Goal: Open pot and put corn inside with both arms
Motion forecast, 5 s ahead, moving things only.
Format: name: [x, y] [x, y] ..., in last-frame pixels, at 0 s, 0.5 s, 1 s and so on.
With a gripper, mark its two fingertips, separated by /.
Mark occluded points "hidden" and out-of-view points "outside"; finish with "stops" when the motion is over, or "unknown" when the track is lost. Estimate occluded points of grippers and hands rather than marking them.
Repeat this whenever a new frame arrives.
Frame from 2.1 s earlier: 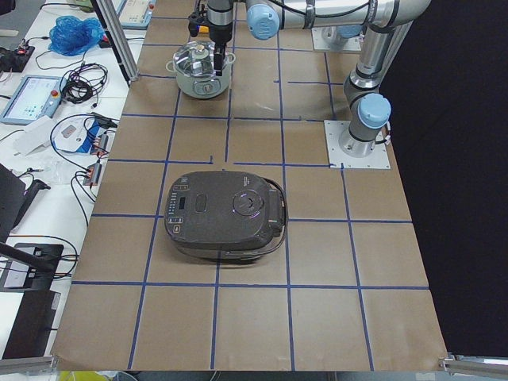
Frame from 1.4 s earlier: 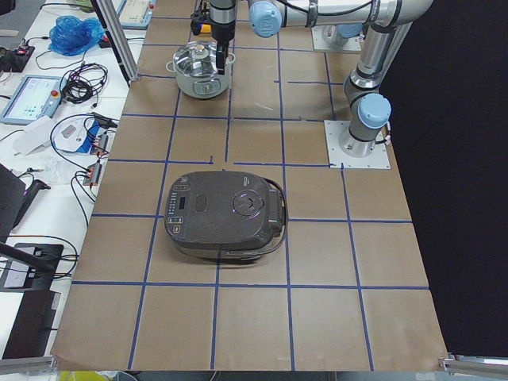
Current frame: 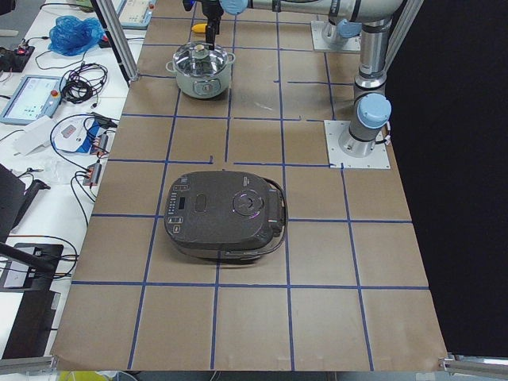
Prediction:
glass pot lid: [200, 57] [200, 57] [200, 57] [200, 57] [200, 57] [201, 57] [201, 53] [201, 50] [194, 71] [188, 92] [187, 112]
robot's left gripper: [212, 50]/[216, 36] [196, 49]/[201, 35] [193, 56]/[197, 42] [196, 54]/[200, 40] [199, 56]/[203, 42] [200, 56]/[203, 44] [201, 53]/[204, 45] [203, 43]/[206, 35] [197, 50]/[200, 42] [188, 89]/[191, 79] [187, 118]/[190, 109]
robot's right gripper: outside outside outside outside outside outside outside outside outside [203, 11]/[204, 1] [204, 30]/[205, 21]

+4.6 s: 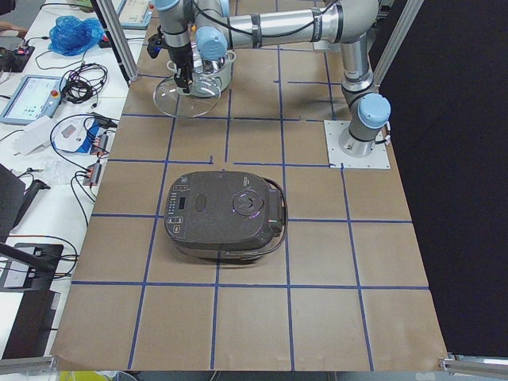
glass pot lid: [187, 95] [187, 114] [188, 133] [189, 139] stops
yellow corn cob: hidden hidden [205, 28] [198, 15] [198, 29] [198, 47] [199, 64] [200, 68] stops
robot's left gripper: [188, 94]/[191, 84] [187, 121]/[190, 112] [189, 132]/[192, 123] [190, 137]/[192, 127] [188, 131]/[193, 114] [208, 104]/[213, 87] [222, 85]/[227, 69] [229, 76]/[235, 60] [227, 75]/[233, 60] stops
robot's right gripper: [202, 15]/[203, 6] [205, 31]/[206, 22] [206, 31]/[206, 26] [200, 19]/[200, 14] [200, 30]/[199, 25] [203, 54]/[203, 48] [203, 69]/[203, 63] [204, 70]/[204, 59] [207, 33]/[207, 21] outside outside

